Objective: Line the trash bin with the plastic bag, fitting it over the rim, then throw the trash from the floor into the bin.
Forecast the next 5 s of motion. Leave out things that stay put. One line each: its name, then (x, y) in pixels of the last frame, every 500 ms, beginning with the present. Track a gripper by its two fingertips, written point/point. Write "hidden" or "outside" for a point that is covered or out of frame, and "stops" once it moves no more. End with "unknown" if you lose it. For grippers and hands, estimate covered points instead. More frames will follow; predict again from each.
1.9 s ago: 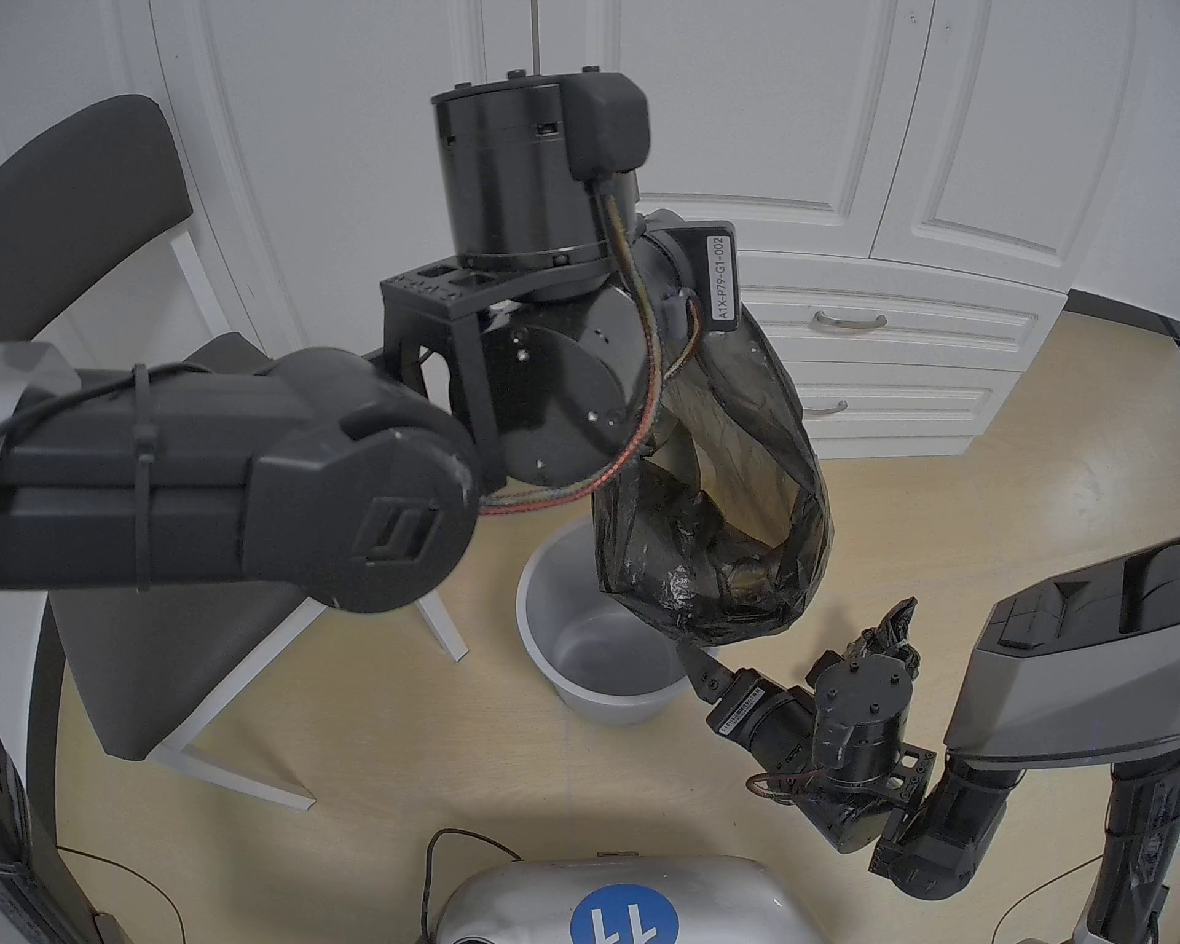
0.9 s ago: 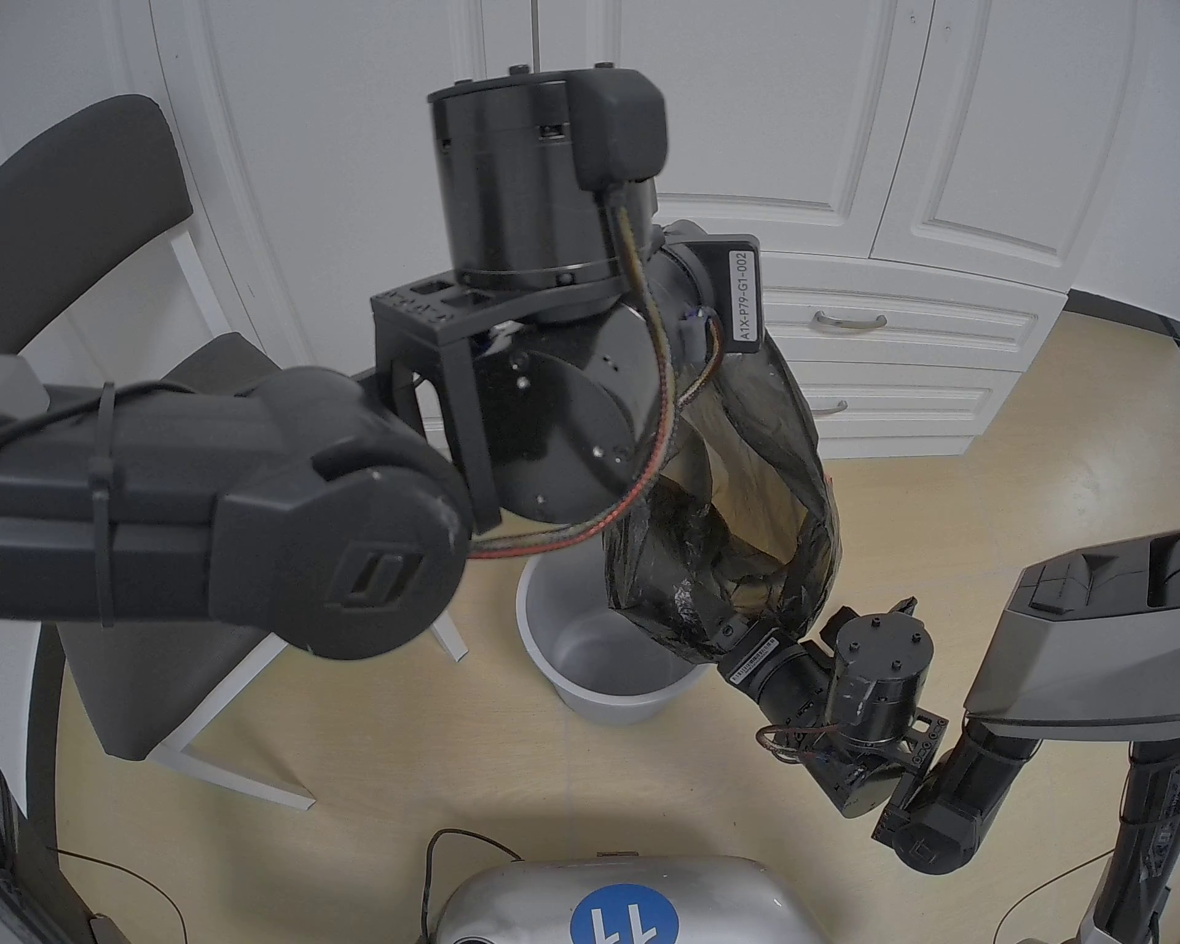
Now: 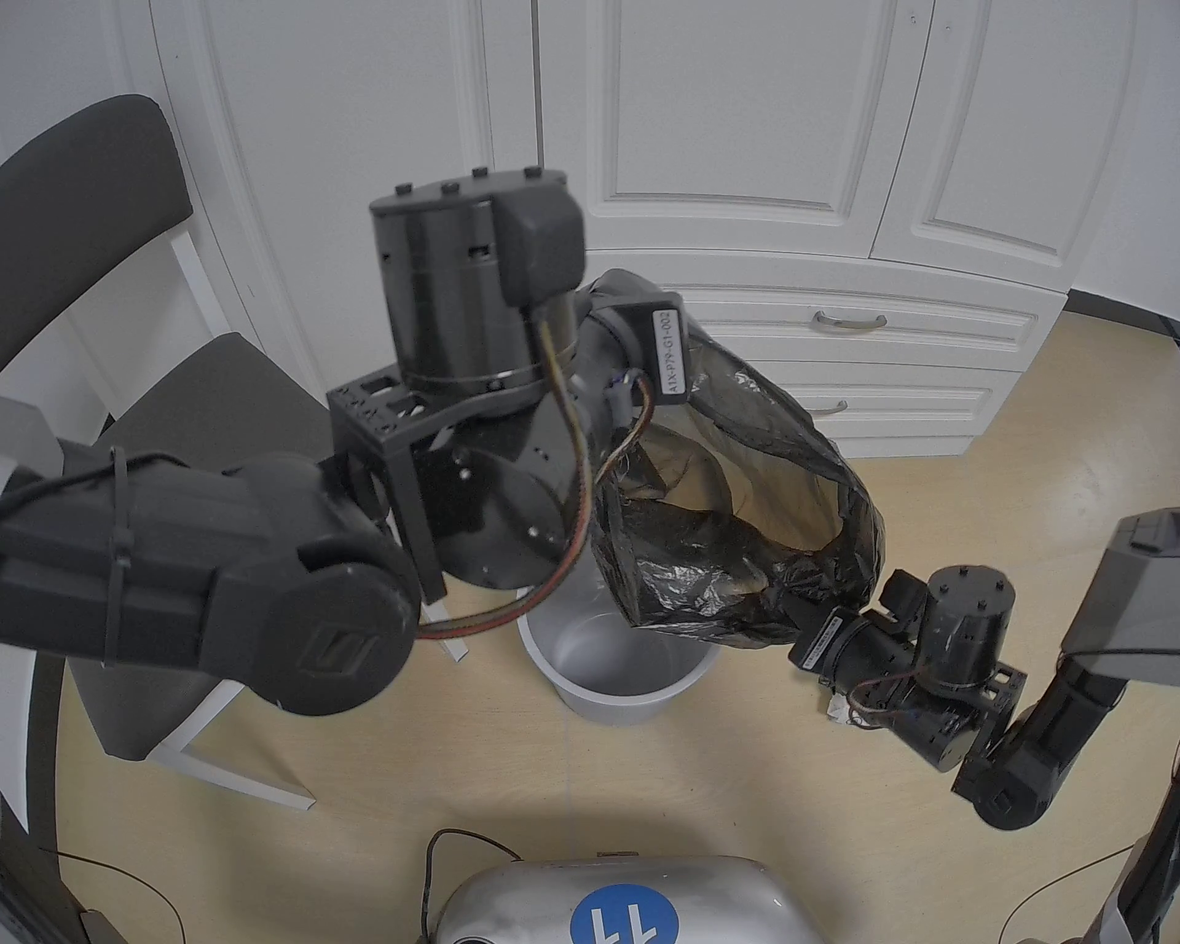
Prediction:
black plastic bag: (723, 478) (697, 492) (670, 487) (673, 442) (677, 425) (664, 472) (626, 614) (628, 624) (649, 593) (655, 585) (659, 565)
robot's left gripper: (602, 311)/(611, 310) (545, 438)/(553, 437) (465, 537)/(472, 537) (434, 431)/(440, 430) (437, 371)/(443, 369) (432, 429)/(439, 427) (419, 646)/(425, 648) (458, 660)/(464, 662) (525, 601)/(531, 601) (548, 554)/(554, 552) (568, 467)/(573, 464)
robot's right gripper: (786, 596)/(790, 597) (813, 505)/(817, 506) (836, 369)/(840, 369) (883, 415)/(887, 413) (865, 353)/(869, 352) (858, 477)/(863, 475) (817, 688)/(821, 686) (812, 608)/(816, 606) (777, 521)/(854, 500) (845, 605)/(920, 607) (786, 741)/(857, 730)

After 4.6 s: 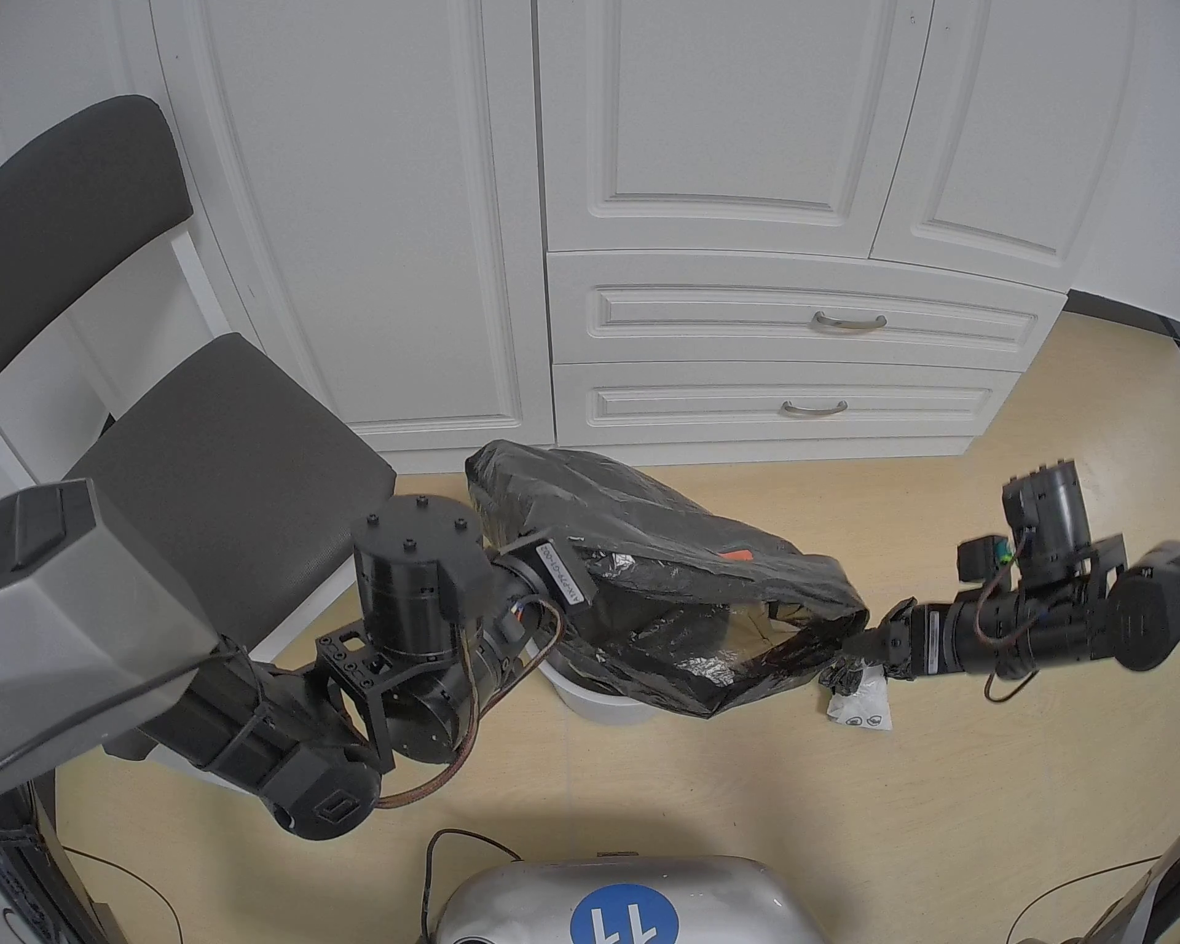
black plastic bag: (653, 583) (660, 561) (659, 557) (658, 553) (653, 548) (650, 544) (665, 559) (681, 584) (697, 603) (707, 617) (708, 579)
robot's left gripper: (552, 538)/(557, 536) (573, 457)/(579, 453) (581, 442)/(586, 438) (578, 439)/(584, 435) (587, 435)/(592, 431) (587, 434)/(593, 430) (579, 439)/(585, 436) (518, 573)/(525, 574) (495, 610)/(502, 611) (498, 611)/(505, 612) (512, 537)/(519, 537)
robot's right gripper: (847, 648)/(921, 645) (766, 745)/(836, 739) (728, 709)/(796, 724) (752, 661)/(809, 686) (711, 660)/(770, 688) (732, 662)/(746, 669) (765, 660)/(768, 661) (852, 638)/(855, 638) (916, 660)/(920, 659) (941, 713)/(945, 711) (923, 634)/(928, 633)

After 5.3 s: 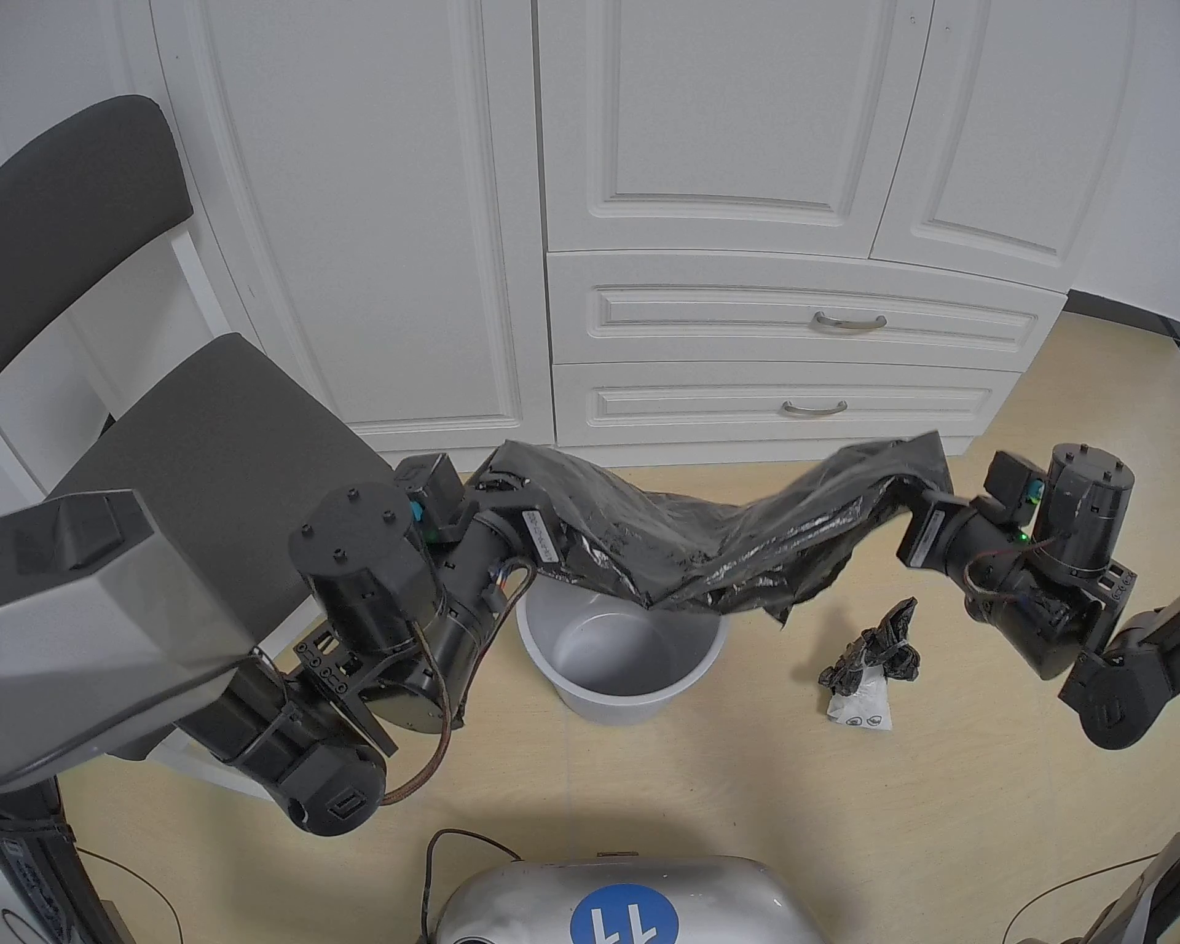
black plastic bag: (708, 535) (691, 554) (674, 573) (662, 589) (650, 603) (638, 618) (633, 620) (626, 620) (617, 626) (607, 639) (603, 641)
robot's left gripper: (511, 457)/(518, 457) (466, 375)/(474, 374) (494, 543)/(501, 545) (551, 630)/(557, 631) (543, 658)/(549, 660) (541, 634)/(547, 636) (571, 674)/(583, 679) (527, 672)/(620, 703) (524, 736)/(596, 795) (504, 750)/(572, 810) (487, 743)/(554, 801)
robot's right gripper: (903, 484)/(907, 485) (884, 438)/(888, 439) (866, 592)/(871, 591) (832, 670)/(837, 668) (762, 617)/(767, 614) (753, 613)/(758, 610) (713, 637)/(718, 635) (682, 627)/(687, 625) (693, 611)/(698, 609) stops

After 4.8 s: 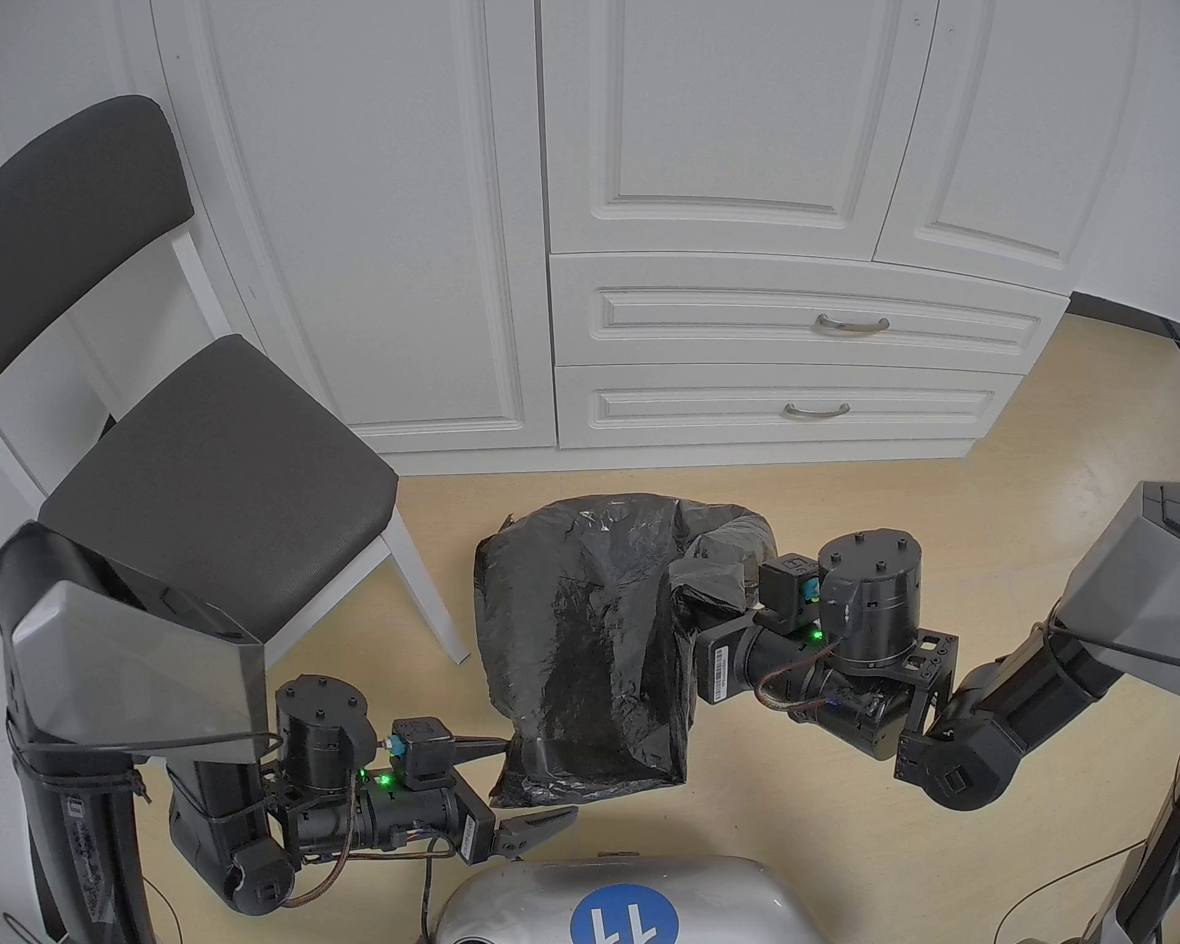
black plastic bag: (607, 640) (597, 643) (597, 642) (600, 637) (612, 622) (627, 603) stops
robot's left gripper: (505, 752)/(571, 816) (481, 750)/(547, 806) (483, 770)/(548, 822) (505, 782)/(523, 797) (521, 753)/(525, 756) (528, 716)/(553, 728) (499, 625)/(580, 621) (478, 675)/(560, 678) (481, 704)/(560, 708) (513, 720)/(594, 729) (533, 709)/(615, 719)
robot's right gripper: (694, 608)/(699, 606) (694, 605)/(699, 604) (696, 603)/(701, 602) (697, 601)/(702, 599) (683, 616)/(688, 614) (641, 667)/(646, 665) (638, 670)/(643, 668) (640, 659)/(645, 657) (638, 656)/(643, 654) (636, 656)/(642, 654) (621, 645)/(627, 643)

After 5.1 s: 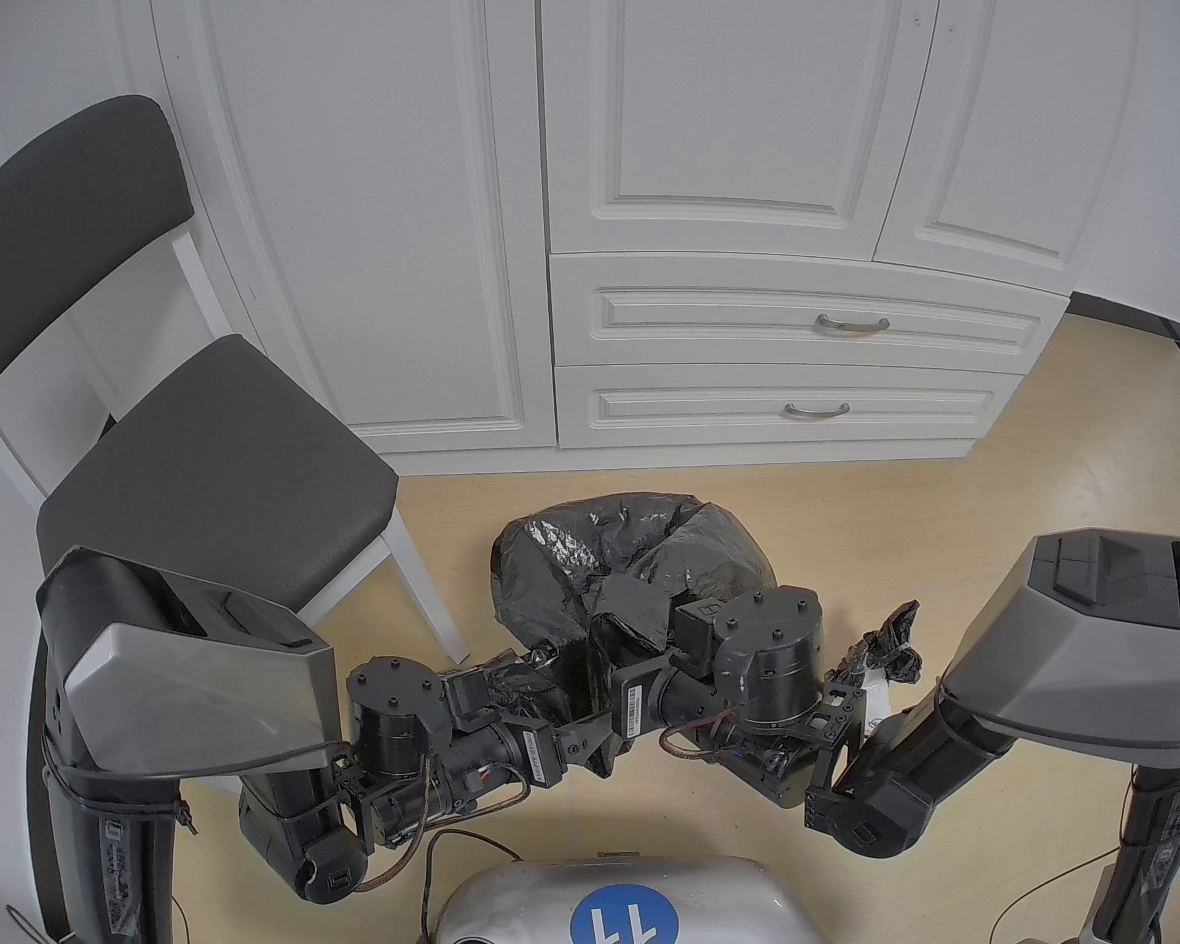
black plastic bag: (623, 610) (627, 603) (626, 593) (628, 591) (630, 578) (632, 542) (669, 488) (709, 518) (654, 504) (621, 495) (639, 540)
robot's left gripper: (532, 706)/(614, 716) (547, 703)/(629, 713) (555, 680)/(636, 681) (585, 670)/(600, 669) (588, 667)/(592, 667) (600, 624)/(605, 624) (659, 526)/(665, 526) (717, 660)/(724, 661) (590, 540)/(593, 537) (580, 546)/(583, 543) (618, 585)/(622, 584)
robot's right gripper: (617, 641)/(623, 640) (589, 641)/(595, 640) (580, 646)/(586, 644) (581, 643)/(587, 642) (621, 630)/(638, 623) (686, 561)/(798, 521) (850, 468)/(944, 449) (882, 450)/(964, 441) (922, 405)/(977, 437) (921, 415)/(954, 434) (919, 429)/(922, 431)

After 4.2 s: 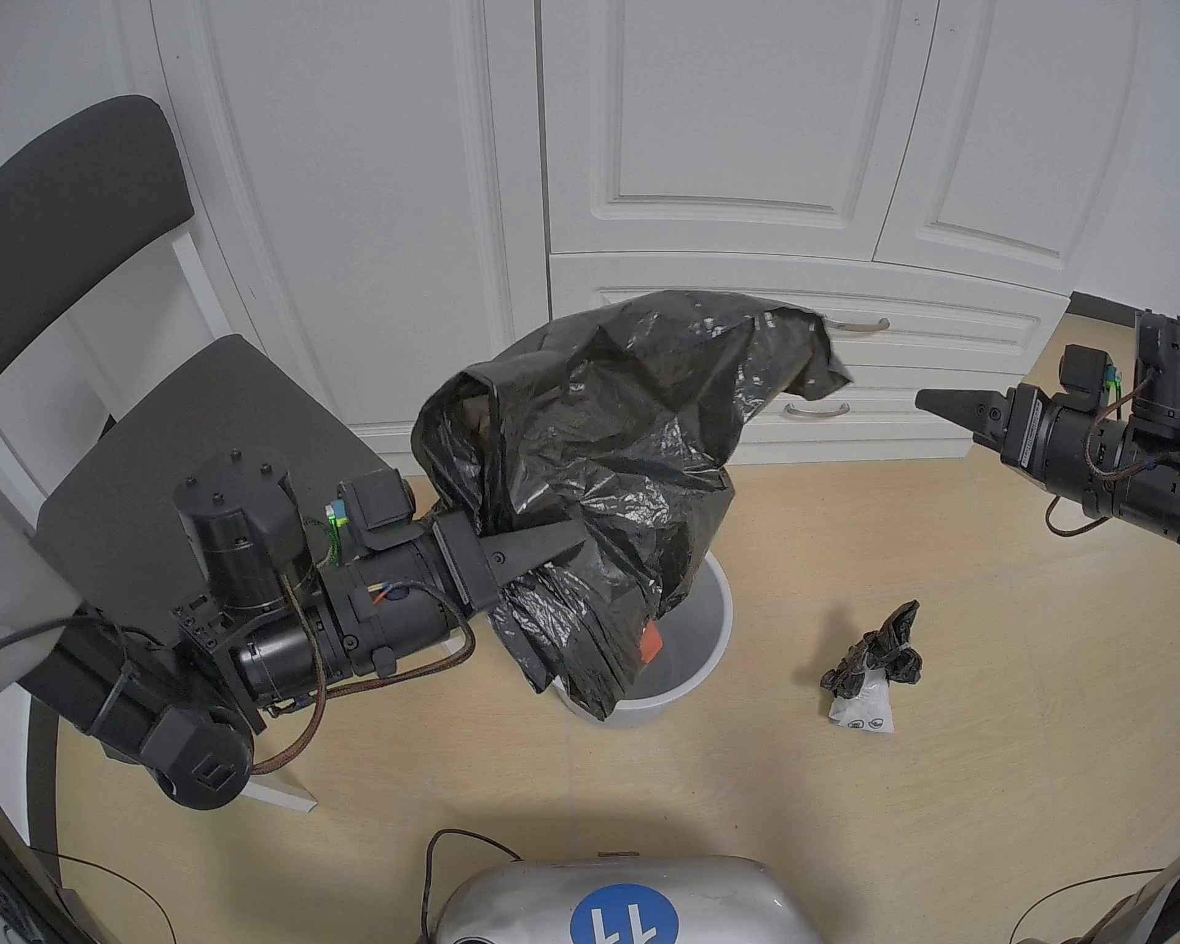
black plastic bag: (610, 468) (628, 513) (646, 558) (649, 608) (601, 664) (585, 648) (573, 643) (569, 647) (579, 652) (592, 650) (611, 632)
robot's left gripper: (577, 539)/(580, 536) (581, 552)/(584, 550) (641, 597)/(645, 596) (642, 683)/(646, 683) (547, 728)/(550, 729) (527, 699)/(530, 700) (522, 698)/(525, 698) (533, 692)/(536, 692) (563, 689)/(566, 689) (580, 682)/(584, 681) (623, 644)/(627, 644)
robot's right gripper: (921, 400)/(975, 434) (927, 423)/(930, 425) (919, 422)/(922, 424) (910, 417)/(913, 419) (872, 456)/(875, 457) (782, 496)/(786, 498) (705, 552)/(708, 553) (628, 606)/(632, 608) (620, 596)/(622, 598) (656, 556)/(660, 558) (745, 463)/(748, 466)

